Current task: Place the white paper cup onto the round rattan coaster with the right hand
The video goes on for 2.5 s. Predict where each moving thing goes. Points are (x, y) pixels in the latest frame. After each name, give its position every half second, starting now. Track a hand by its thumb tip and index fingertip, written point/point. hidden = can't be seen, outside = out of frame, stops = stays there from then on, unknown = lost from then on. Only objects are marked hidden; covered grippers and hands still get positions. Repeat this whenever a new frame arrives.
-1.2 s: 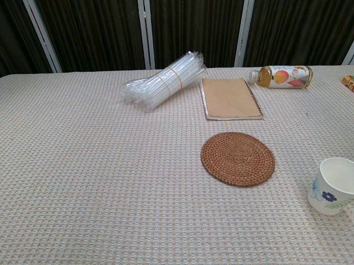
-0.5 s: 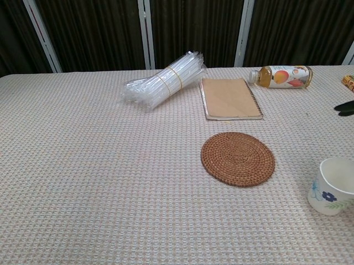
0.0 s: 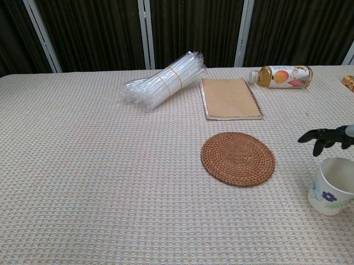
white floral paper cup: (334, 185) (329, 180) (294, 148) (236, 130) (238, 134) (238, 135)
robot hand: (353, 196)/(298, 141) (335, 191)/(301, 155) (297, 157)/(266, 123) (238, 137)/(215, 110) (244, 143)/(211, 98) (309, 120)/(272, 42)

